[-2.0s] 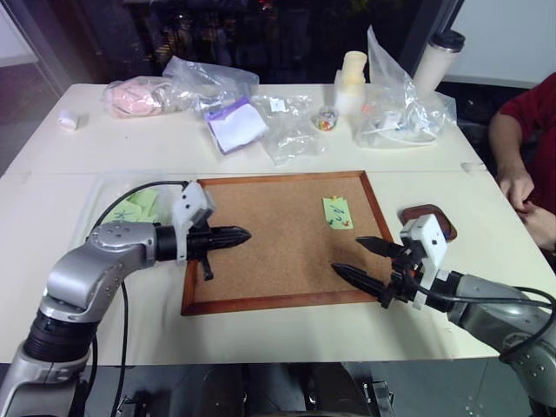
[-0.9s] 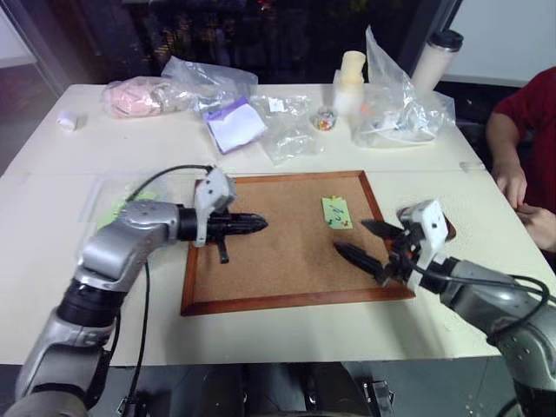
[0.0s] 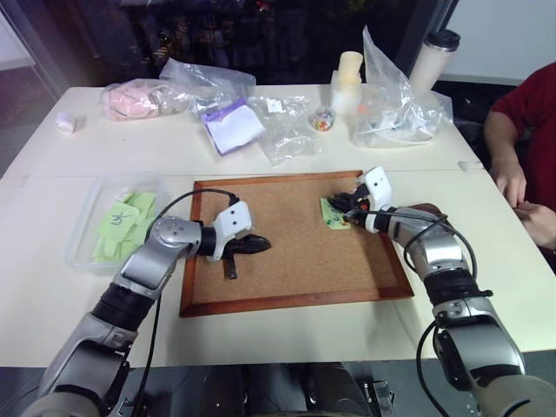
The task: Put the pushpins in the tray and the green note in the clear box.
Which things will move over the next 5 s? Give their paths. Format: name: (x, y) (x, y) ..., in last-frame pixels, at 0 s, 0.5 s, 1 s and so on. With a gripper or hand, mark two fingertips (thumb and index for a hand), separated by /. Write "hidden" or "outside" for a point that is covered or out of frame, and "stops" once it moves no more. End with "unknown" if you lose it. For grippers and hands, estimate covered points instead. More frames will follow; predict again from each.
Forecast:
yellow pushpin: (332, 197) (331, 197) (386, 178) hidden hidden (420, 230) (420, 231) (420, 232) (420, 233) (414, 230) (409, 230)
red pushpin: (343, 222) (343, 222) (347, 225) (346, 225) (346, 225) (346, 225) (346, 225) hidden hidden hidden (411, 212)
right gripper: (328, 200)/(339, 195) (328, 196)/(333, 194) (382, 178)/(387, 175) (397, 207)/(401, 203) (388, 220)/(401, 212) (350, 226)/(365, 217) (353, 225)/(359, 221) (386, 220)/(391, 217) (418, 215)/(422, 212) (373, 219)/(392, 208) (320, 221)/(347, 202)

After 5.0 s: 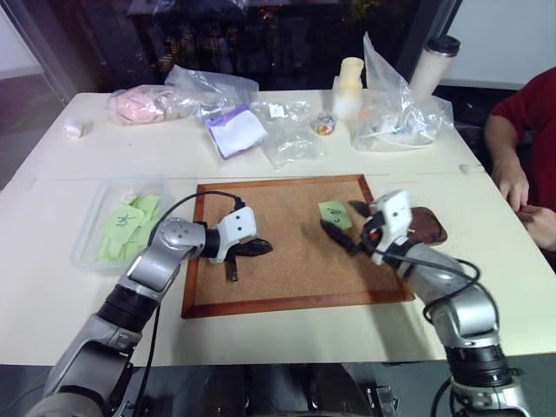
green note: (335, 215) (334, 215) (331, 215) (337, 203) (344, 187) (345, 181) (345, 175) (342, 172) (328, 178) (320, 196) (325, 202)
green pushpin: (329, 225) (328, 225) (326, 226) (331, 213) (338, 196) (337, 190) (337, 184) (345, 180) (386, 179) (427, 200) (418, 222)
left gripper: (273, 247)/(272, 250) (271, 248)/(270, 250) (270, 248)/(269, 251) (262, 245)/(262, 250) (251, 241)/(254, 249) (290, 210)/(289, 218) (329, 178)/(325, 186) (348, 163)/(345, 166) (337, 173)/(334, 175) (332, 193)/(329, 195) (337, 202)/(334, 204)
right gripper: (320, 221)/(347, 202) (308, 235)/(334, 216) (321, 225)/(326, 222) (327, 212)/(331, 209) (334, 195)/(338, 193) (333, 190)/(337, 187) (332, 184)/(337, 181) (340, 180)/(345, 177) (382, 178)/(387, 175) (424, 199)/(429, 196) (414, 222)/(419, 219)
hand on the left: (526, 199)/(516, 211) (526, 198)/(515, 202) outside outside outside outside outside (477, 153)/(463, 145) (480, 154)/(466, 147) (486, 161)/(474, 155) (486, 161)/(475, 155)

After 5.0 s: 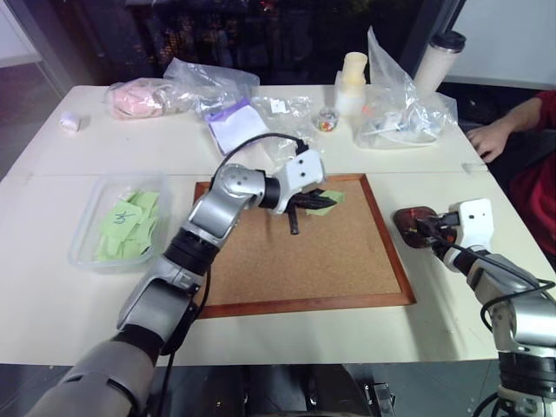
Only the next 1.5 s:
green note: (325, 202) (320, 200) (279, 182) (148, 143)
left gripper: (337, 202)/(334, 204) (332, 198)/(329, 201) (289, 180)/(287, 183) (149, 144)/(151, 148)
right gripper: (414, 222)/(419, 219) (406, 217)/(420, 212) (387, 216)/(398, 207) (303, 241)/(320, 205)
hand on the left: (486, 161)/(475, 155) (496, 180)/(486, 175) (484, 161)/(474, 158) (486, 160)/(477, 156)
hand on the right: outside (528, 227)/(533, 239) (539, 244)/(545, 256) outside

